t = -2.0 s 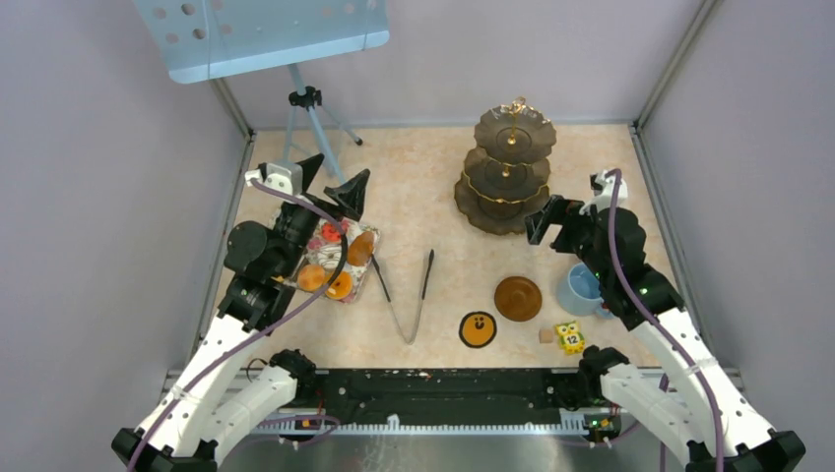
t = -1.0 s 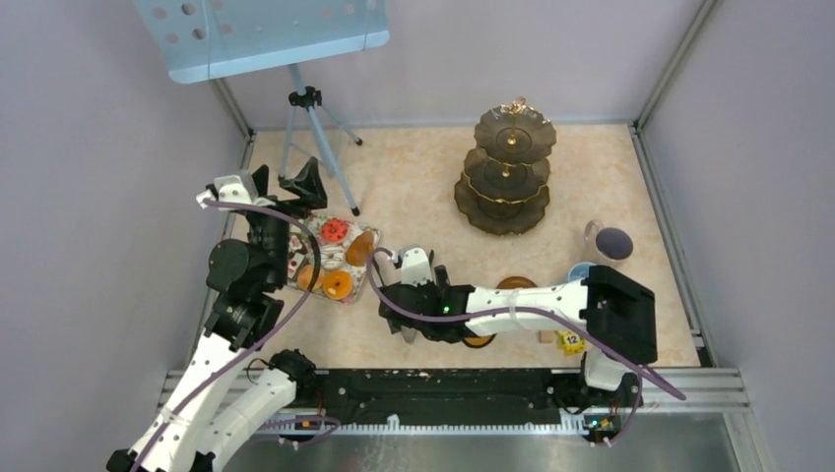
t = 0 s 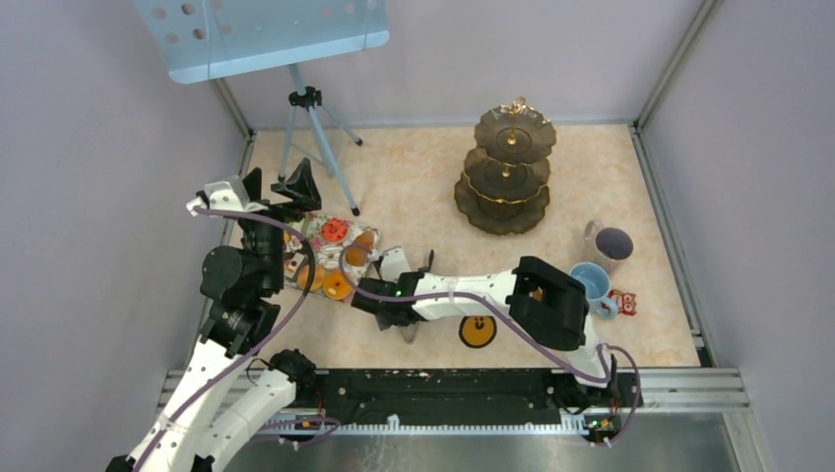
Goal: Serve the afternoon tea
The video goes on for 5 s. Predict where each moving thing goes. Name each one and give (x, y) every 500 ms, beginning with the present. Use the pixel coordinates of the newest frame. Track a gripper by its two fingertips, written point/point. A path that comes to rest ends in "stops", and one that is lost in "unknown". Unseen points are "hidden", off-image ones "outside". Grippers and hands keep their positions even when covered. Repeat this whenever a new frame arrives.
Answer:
black-tipped metal tongs: (404, 295) (441, 284) (446, 278) (441, 265) (433, 266) (432, 266) (436, 267) (454, 253) (453, 255) (471, 253) (484, 252)
robot's left gripper: (261, 167)/(306, 158) (271, 165)/(315, 157) (277, 164)/(321, 157) (279, 164)/(323, 157) (283, 164)/(327, 157) (284, 164)/(327, 158) (284, 164)/(328, 158) (287, 164)/(331, 158) (323, 185)/(363, 182) (363, 257)/(386, 258) (358, 274)/(380, 275)
robot's right gripper: (394, 314)/(429, 302) (433, 300)/(467, 284) (434, 292)/(466, 277) (435, 283)/(463, 263) (424, 287)/(456, 270) (420, 278)/(454, 264) (430, 276)/(455, 266) (442, 256)/(464, 254) (445, 261)/(463, 266) (466, 257)/(484, 259) (479, 255)/(498, 256)

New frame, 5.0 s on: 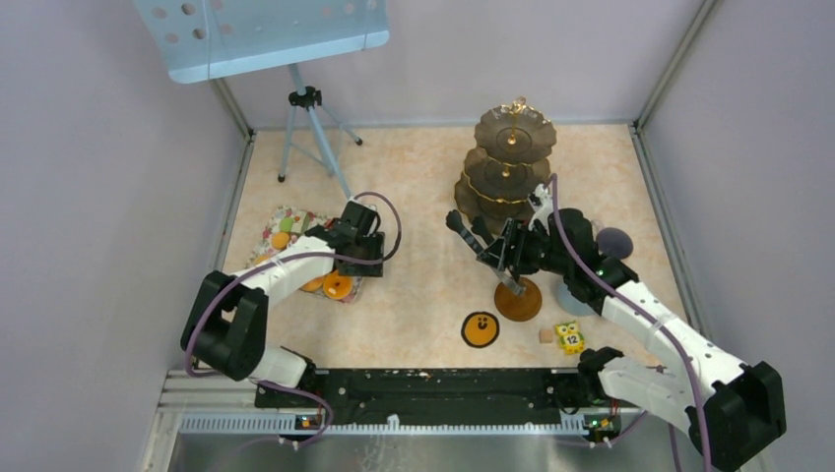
black-tipped metal tongs: (485, 252) (492, 254) (496, 259) (489, 263) (447, 269) (439, 265) (427, 266) (417, 261) stops
floral pastry tray: (317, 256) (325, 257) (361, 265) stops
round glossy orange tart: (338, 284) (350, 283) (403, 280) stops
robot's left gripper: (359, 274)/(380, 274) (373, 273)/(385, 273) (421, 264)/(432, 265) (405, 218)/(435, 226) (336, 167)/(380, 177) (332, 181)/(375, 191) stops
robot's right gripper: (480, 255)/(498, 257) (486, 258)/(503, 259) (491, 262)/(508, 264) (486, 264)/(501, 267) (438, 273)/(452, 279) (430, 265)/(445, 272) (419, 269)/(436, 275) (410, 264)/(429, 270) (407, 274)/(426, 275) (408, 275)/(423, 277) (413, 265)/(424, 269)

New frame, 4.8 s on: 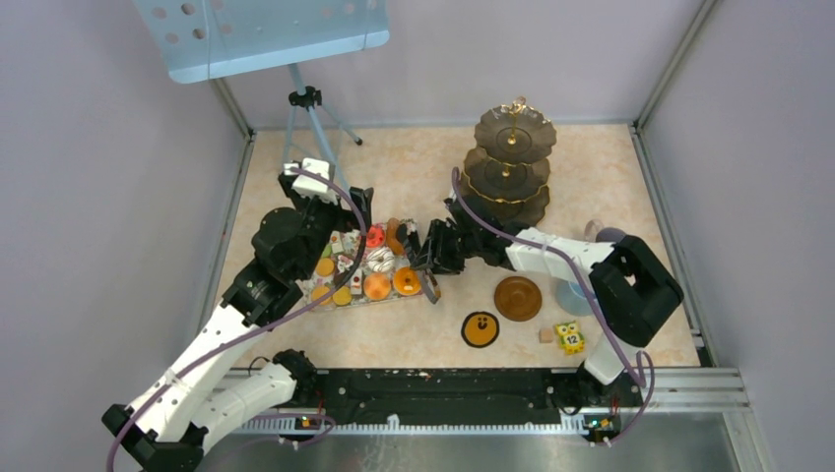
black-tipped metal tongs: (417, 262) (417, 264) (415, 264) (413, 262) (425, 262) (455, 258) (508, 247) (545, 233) (548, 211) (545, 197) (544, 194)
brown oval pastry: (398, 236) (396, 236) (396, 235) (394, 235) (403, 233) (433, 226) (492, 210) (533, 193) (536, 177) (534, 170) (532, 169)
robot's left gripper: (327, 179)/(371, 188) (330, 180)/(373, 189) (330, 180)/(373, 189) (330, 180)/(373, 189) (330, 180)/(373, 189) (331, 180)/(375, 190) (336, 181)/(378, 191) (338, 182)/(381, 193) (358, 164)/(399, 173) (357, 154)/(399, 166) (351, 162)/(393, 174)
robot's right gripper: (413, 267)/(425, 271) (412, 266)/(422, 269) (410, 269)/(420, 271) (407, 267)/(417, 270) (415, 268)/(418, 269) (462, 265)/(465, 266) (526, 255)/(530, 257) (541, 243)/(544, 245) (543, 215)/(545, 218) (543, 195)/(546, 198) (536, 192)/(542, 199)

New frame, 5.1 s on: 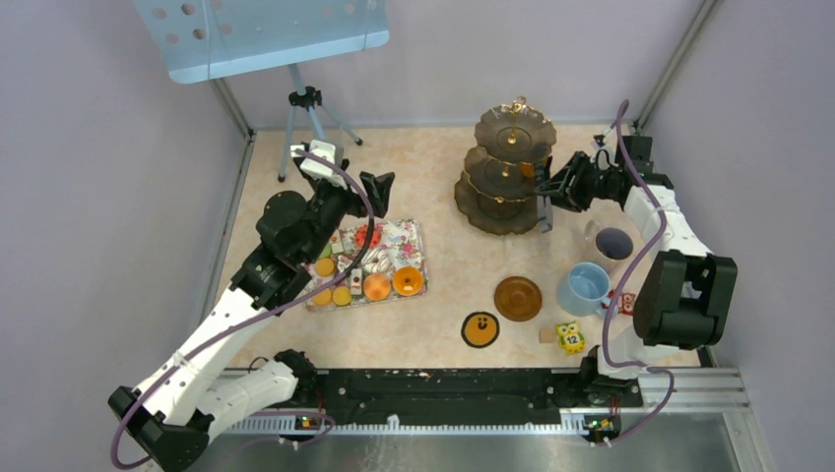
black-tipped metal tongs: (544, 194) (553, 191) (566, 194) (541, 221) (472, 264) (455, 253) (447, 248) (447, 254) (449, 264) (449, 276) (446, 287)
robot's right gripper: (535, 192)/(543, 200) (539, 191)/(548, 200) (559, 190)/(569, 199) (532, 230)/(546, 230) (470, 272)/(483, 267) (450, 261)/(464, 256) (444, 266)/(468, 255) (443, 264)/(465, 256) (460, 266)/(473, 262) (455, 287)/(466, 280) (452, 299)/(464, 288)

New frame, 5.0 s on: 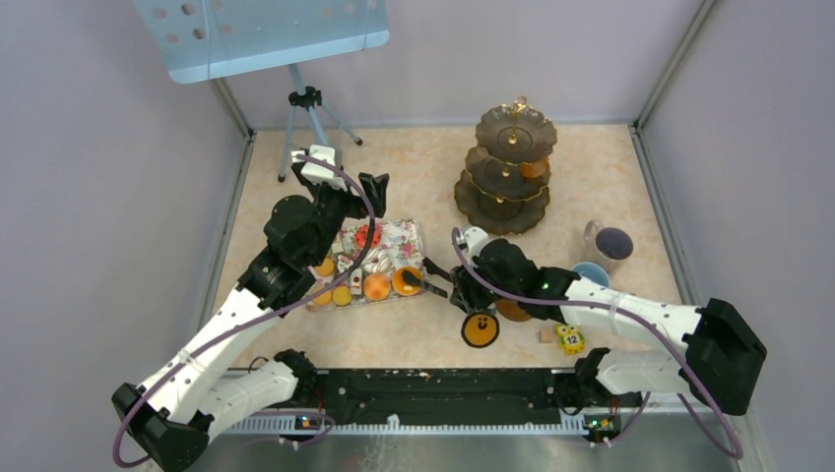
black-tipped metal tongs: (446, 287) (440, 288) (438, 286) (435, 289) (450, 281) (479, 263) (521, 243) (537, 224) (530, 222) (533, 228) (527, 236)
round glossy orange tart: (407, 280) (407, 280) (407, 280) (407, 280) (425, 265) (456, 238) (510, 215) hidden hidden (518, 205) (507, 207)
robot's right gripper: (451, 299)/(464, 288) (447, 302)/(460, 289) (445, 300)/(458, 285) (441, 303)/(453, 288) (439, 304)/(450, 289) (454, 279)/(466, 270) (523, 254)/(537, 253) (534, 231)/(548, 231) (528, 228)/(545, 227) (532, 228)/(551, 228) (526, 248)/(544, 247)

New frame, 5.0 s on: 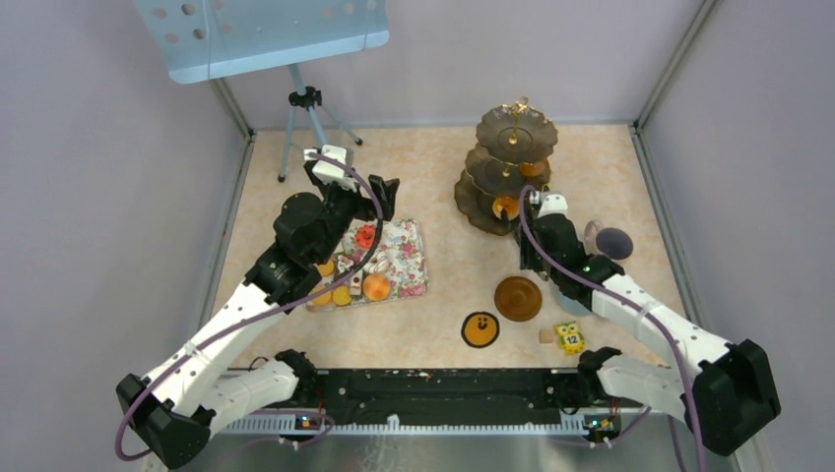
black-tipped metal tongs: (526, 237) (442, 262) (434, 265) (427, 267) (420, 270) (423, 267) (417, 255) (402, 249) (394, 251) (387, 249) (386, 248)
robot's left gripper: (356, 170)/(397, 179) (354, 169)/(395, 178) (320, 168)/(364, 171) (321, 168)/(365, 171) (329, 169)/(373, 173) (331, 169)/(375, 173) (331, 169)/(375, 173) (322, 168)/(366, 171) (303, 169)/(349, 168) stops
robot's right gripper: (523, 251)/(541, 249) (442, 274)/(458, 265) (400, 257)/(420, 248) (427, 291)/(452, 270) (419, 286)/(440, 267) (422, 281)/(437, 270) (418, 266)/(432, 257) (404, 263)/(420, 255) (392, 262)/(408, 252) (388, 265)/(403, 253) (389, 261)/(399, 253)

